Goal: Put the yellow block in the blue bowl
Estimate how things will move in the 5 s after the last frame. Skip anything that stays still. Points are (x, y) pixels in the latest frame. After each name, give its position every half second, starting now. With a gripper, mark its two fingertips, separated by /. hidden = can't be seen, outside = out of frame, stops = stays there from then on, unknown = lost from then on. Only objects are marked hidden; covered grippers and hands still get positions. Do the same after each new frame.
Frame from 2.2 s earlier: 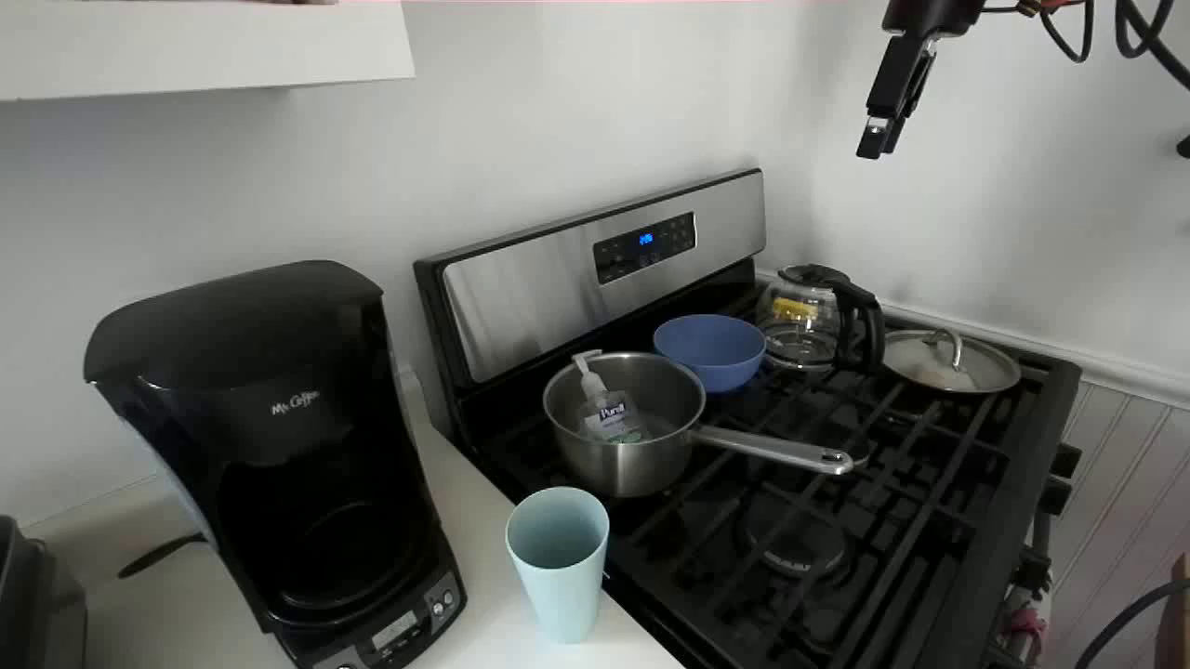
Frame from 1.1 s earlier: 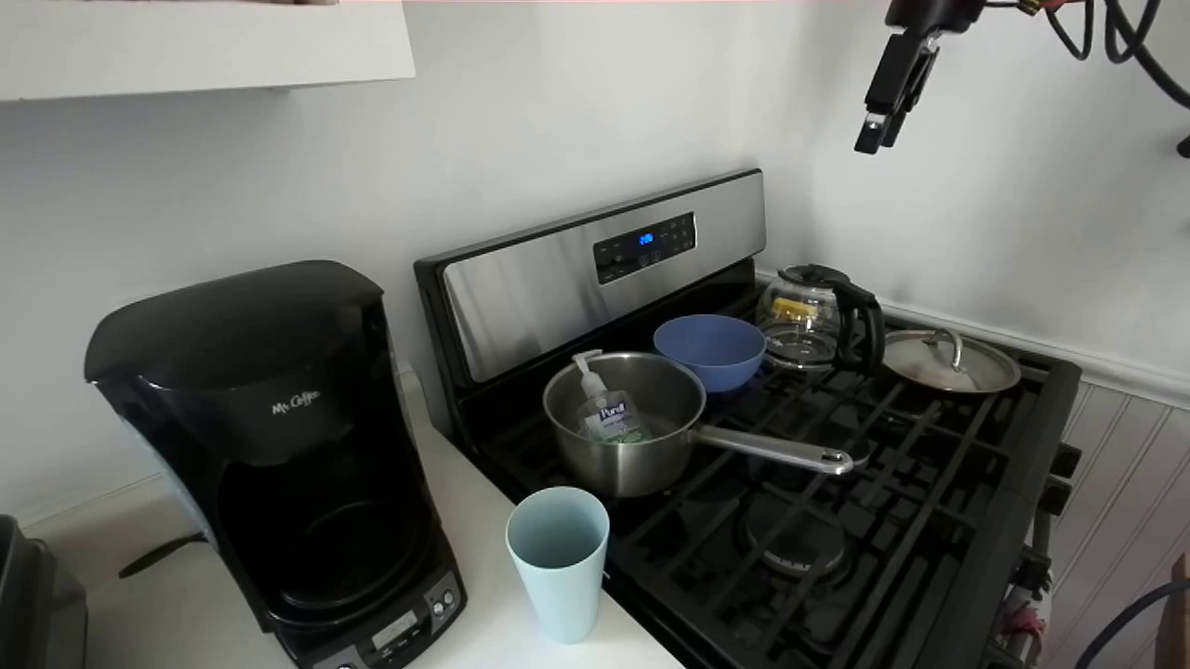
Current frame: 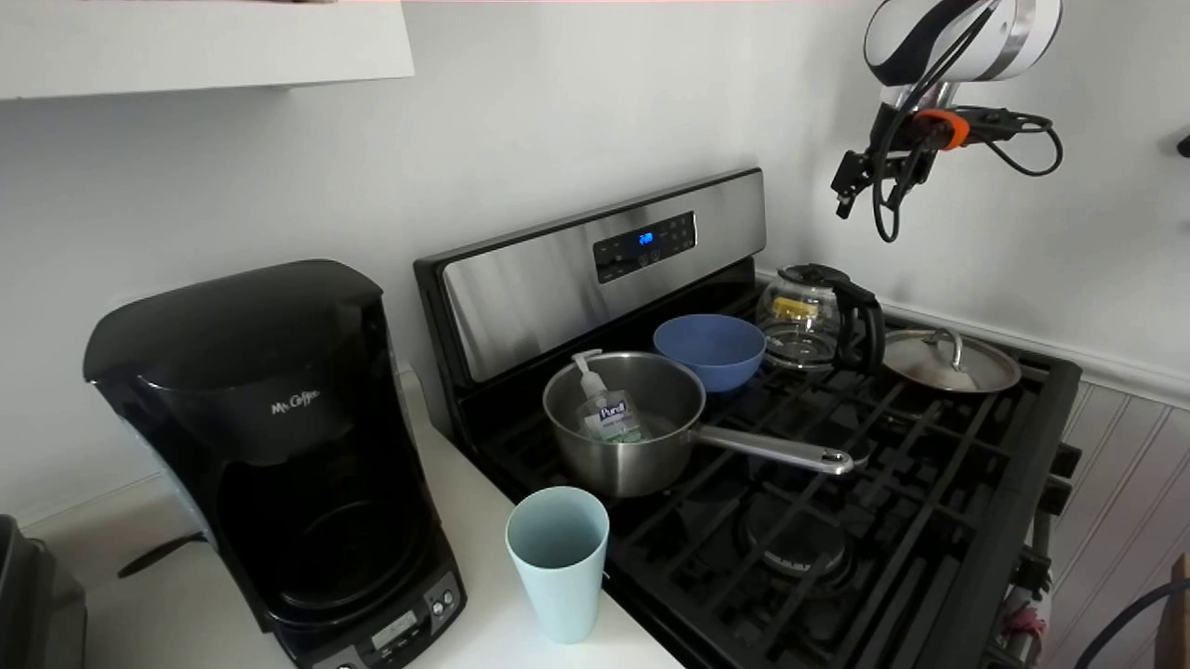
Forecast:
yellow block: (794, 308) (794, 308) (794, 308) (794, 308) (794, 308) (794, 308) (794, 308) (794, 308) (794, 307) (784, 254) (780, 223)
gripper: (890, 209)/(844, 217) (893, 230)/(848, 238) (902, 254)/(860, 265) (890, 278)/(856, 294) (878, 281)/(847, 297) (853, 287)/(827, 301) (840, 300)/(817, 311) (817, 307)/(797, 318) (806, 315)/(798, 319) (791, 265)/(784, 270) (784, 217)/(778, 223)

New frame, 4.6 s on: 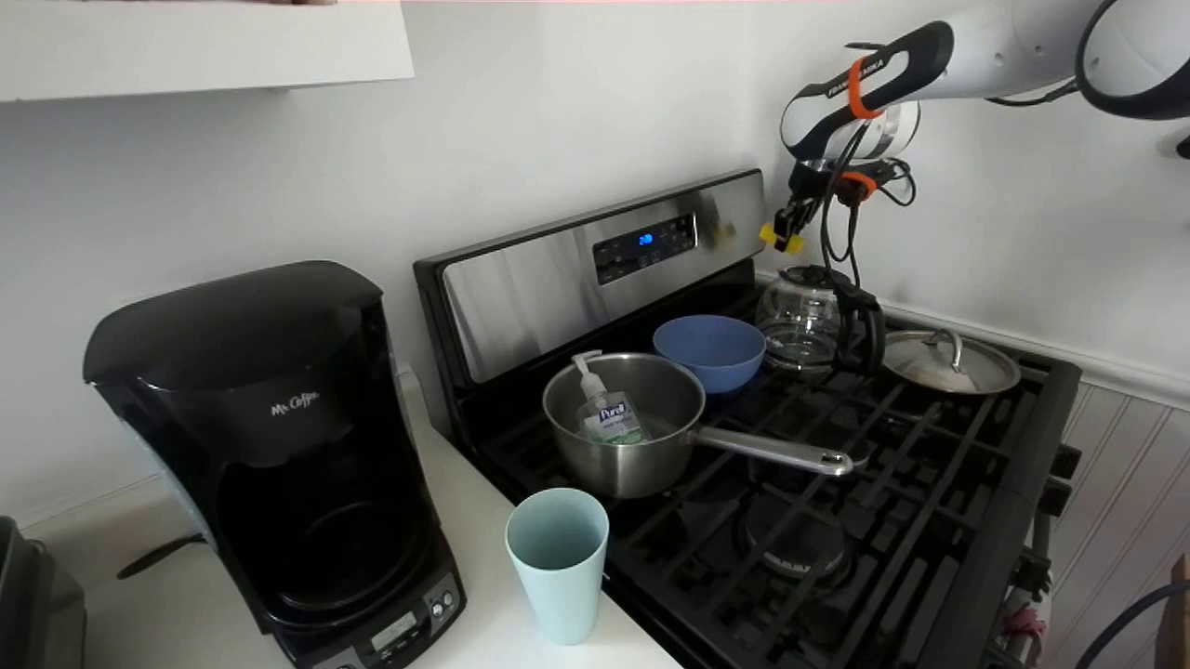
yellow block: (781, 240) (779, 219) (768, 246) (757, 276) (746, 307) (733, 324) (708, 352) (697, 361) stops
gripper: (789, 245)/(781, 251) (785, 221)/(780, 227) (796, 259)/(799, 266) (776, 320)/(788, 330) (749, 309)/(758, 321) (737, 307)/(743, 318) (729, 290)/(738, 317) (736, 296)/(746, 328) (772, 290)/(777, 315) (804, 284)/(806, 304) (804, 285)/(805, 304)

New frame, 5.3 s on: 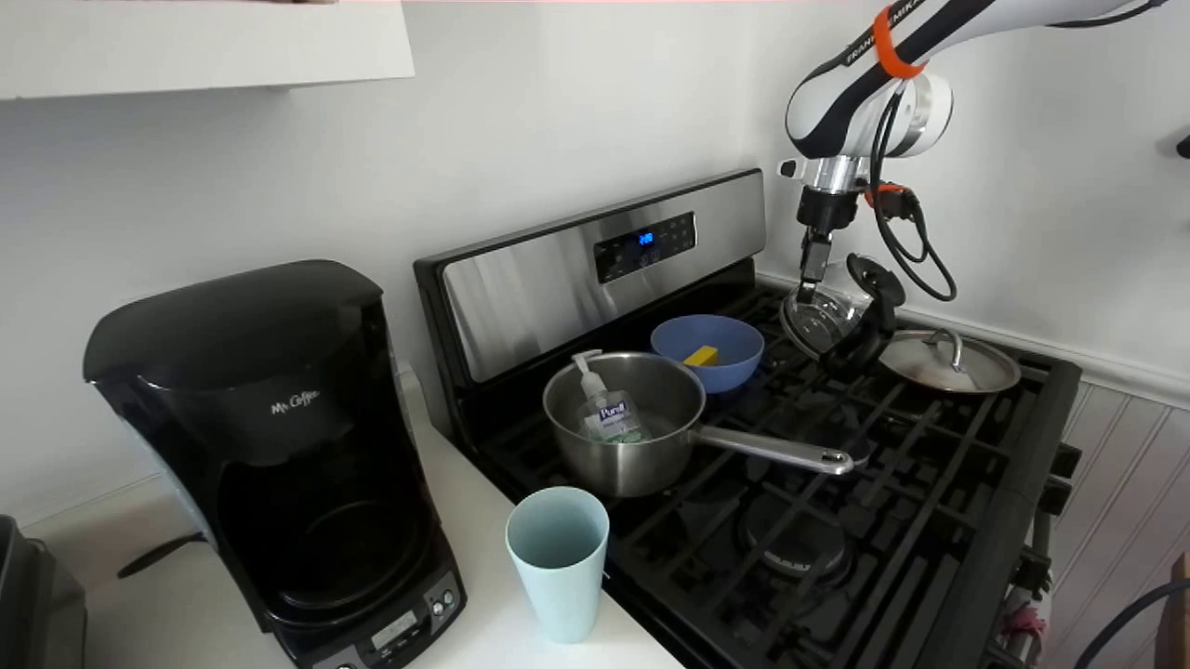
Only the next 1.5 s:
glass coffee carafe: (839, 318) (835, 318) (824, 315) (813, 312)
gripper: (805, 285)/(805, 304) (802, 284)/(803, 303) (747, 266)/(753, 286) (751, 269)/(757, 288)

